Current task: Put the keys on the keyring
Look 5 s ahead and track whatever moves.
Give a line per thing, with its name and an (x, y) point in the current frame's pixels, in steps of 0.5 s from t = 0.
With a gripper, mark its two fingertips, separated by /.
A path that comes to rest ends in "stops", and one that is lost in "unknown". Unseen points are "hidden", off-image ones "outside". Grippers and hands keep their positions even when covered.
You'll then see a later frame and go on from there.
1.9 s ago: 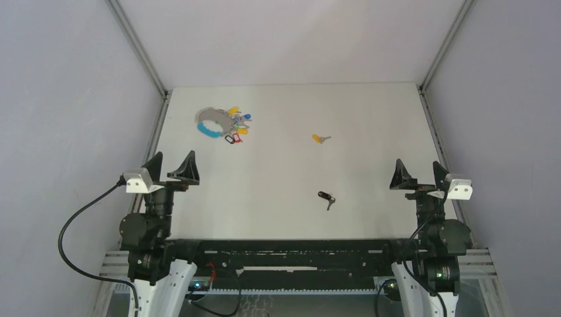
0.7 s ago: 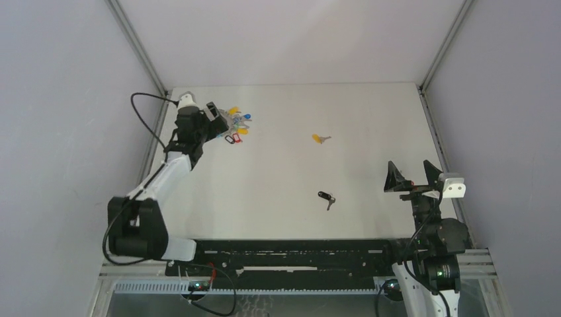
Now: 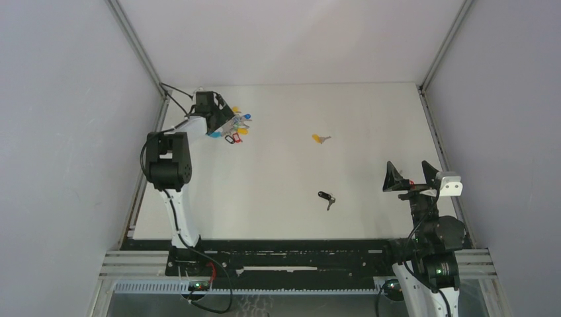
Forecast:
large metal keyring with blue handle and tagged keys: (223, 123) (232, 137) (248, 176) (245, 185) (252, 181) (261, 174) (261, 173) (258, 177) (252, 184) (250, 187) (249, 187)
robot's left gripper: (217, 127)/(233, 116) (236, 145)/(248, 137) (235, 190)/(251, 183) (229, 183)/(245, 171) (237, 175)/(252, 163) (260, 168)/(280, 169) (231, 178)/(252, 169) (232, 184)/(247, 177) (229, 183)/(236, 182) (220, 181)/(233, 183) (233, 179)/(254, 169)

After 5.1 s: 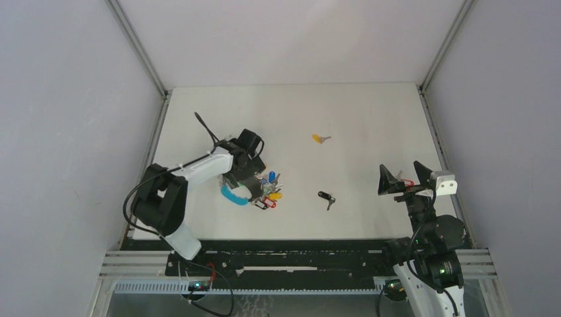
large metal keyring with blue handle and tagged keys: (249, 187) (249, 187) (247, 185) (251, 182) (253, 175) (250, 159) (259, 161) stops
robot's left gripper: (238, 185)/(258, 173) (241, 188)/(258, 178) (245, 183)/(257, 179) (248, 178)/(260, 180) (251, 170)/(262, 176) (250, 158)/(260, 167) (254, 162)/(263, 173) (254, 162)/(263, 172) (256, 162)/(266, 172) stops
robot's right gripper: (382, 164)/(414, 161) (382, 164)/(414, 161) (380, 166)/(412, 161) (351, 163)/(375, 156) (319, 159)/(336, 154) (301, 161)/(310, 151) (287, 163)/(292, 151) (281, 161)/(284, 156) (279, 163)/(281, 159) stops

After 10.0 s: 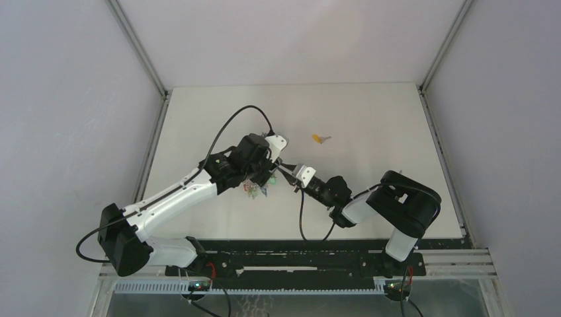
large metal keyring with blue handle and tagged keys: (262, 164) (261, 164) (262, 164) (262, 164) (263, 165) (265, 170) (270, 179) (273, 184) (273, 182) (273, 186) (274, 187)
robot's left gripper: (258, 165)/(269, 174) (258, 166)/(268, 175) (259, 166)/(269, 176) (259, 167)/(269, 176) (259, 167)/(270, 176) (261, 171)/(272, 177) (269, 181)/(279, 185) (257, 167)/(269, 171) (256, 162)/(268, 168) (259, 163)/(272, 173) (264, 161)/(276, 173)
robot's right gripper: (277, 163)/(278, 161) (278, 167)/(280, 163) (276, 164)/(278, 162) (275, 165)/(277, 162) (277, 162)/(277, 161) (279, 163)/(279, 163) (284, 167)/(284, 167) (285, 169)/(285, 168) (282, 168)/(282, 167) (281, 171)/(281, 170) (283, 174)/(283, 173)

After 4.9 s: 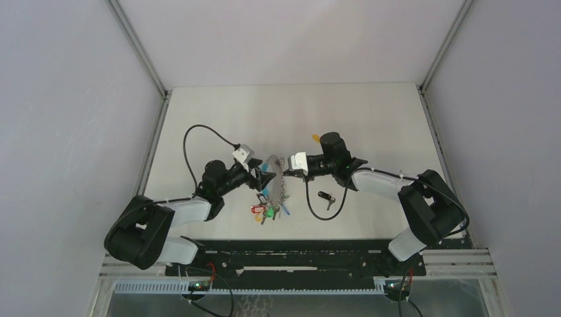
robot's left gripper: (263, 161)/(275, 173) (268, 160)/(280, 172) (268, 154)/(280, 162) (270, 153)/(281, 162) (278, 168)/(282, 174) (284, 173)/(286, 180) (283, 171)/(286, 178) (284, 171)/(286, 176) (286, 172)/(287, 174) stops

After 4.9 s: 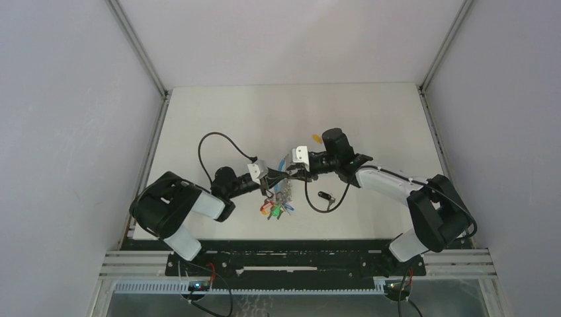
large metal keyring with blue handle and tagged keys: (280, 186) (280, 185) (279, 185) (278, 185) (277, 185) (274, 188) (270, 191) (269, 193) (269, 193) (271, 190) (274, 187)
robot's left gripper: (289, 173)/(289, 173) (287, 172)/(287, 172) (287, 173)/(287, 173) (286, 172)/(286, 172) (284, 171)/(284, 171) (280, 172)/(280, 172) (280, 174)/(280, 174) (279, 177)/(279, 177) (279, 178)/(279, 178) (279, 177)/(279, 177) (271, 164)/(276, 174)
robot's right gripper: (287, 177)/(287, 170) (293, 173)/(293, 166) (287, 173)/(287, 168) (285, 170)/(285, 170) (292, 166)/(294, 159) (289, 174)/(290, 168) (286, 175)/(286, 169) (283, 176)/(282, 171) (280, 176)/(280, 173) (280, 175)/(279, 175) (287, 168)/(287, 168)

